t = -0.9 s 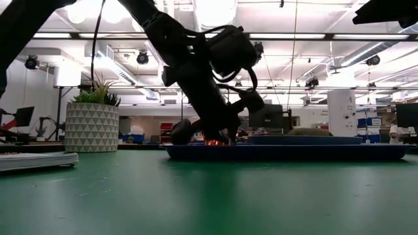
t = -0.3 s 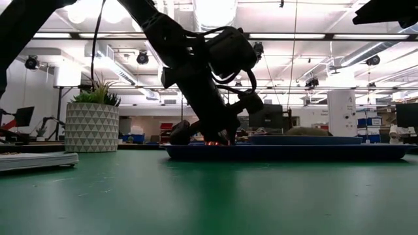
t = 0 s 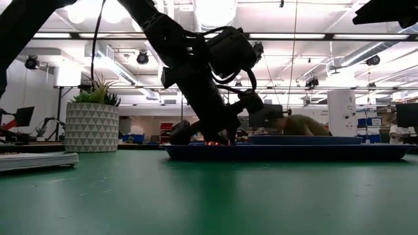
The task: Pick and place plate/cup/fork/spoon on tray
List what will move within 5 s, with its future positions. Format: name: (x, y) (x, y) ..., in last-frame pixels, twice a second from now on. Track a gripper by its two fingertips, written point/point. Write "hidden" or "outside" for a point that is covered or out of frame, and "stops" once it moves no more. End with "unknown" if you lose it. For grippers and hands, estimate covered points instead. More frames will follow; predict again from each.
robot's left gripper: (234, 146)/(234, 145) (233, 147)/(235, 146) (230, 148)/(241, 141) (235, 108)/(247, 102) (218, 6)/(221, 2) (149, 14)/(148, 13) (124, 23)/(123, 22) (117, 43)/(117, 42) (115, 45)/(114, 45) (115, 49)/(114, 49) (115, 52)/(115, 51)
robot's right gripper: (357, 15)/(356, 20) (357, 15)/(356, 20) (357, 15)/(356, 20) (358, 19)/(356, 24) outside outside (254, 25)/(254, 25) (259, 35)/(259, 35) (281, 39)/(281, 39) (311, 33)/(311, 33) (321, 41)/(321, 41)

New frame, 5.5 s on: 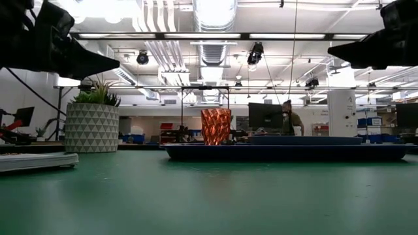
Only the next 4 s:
robot's left gripper: (117, 63)/(117, 62) (117, 76)/(117, 76) (118, 89)/(118, 89) (117, 108)/(117, 108) (114, 125)/(114, 126) (110, 140)/(110, 141) (109, 143)/(108, 143) (112, 139)/(112, 139) (112, 138)/(112, 138)

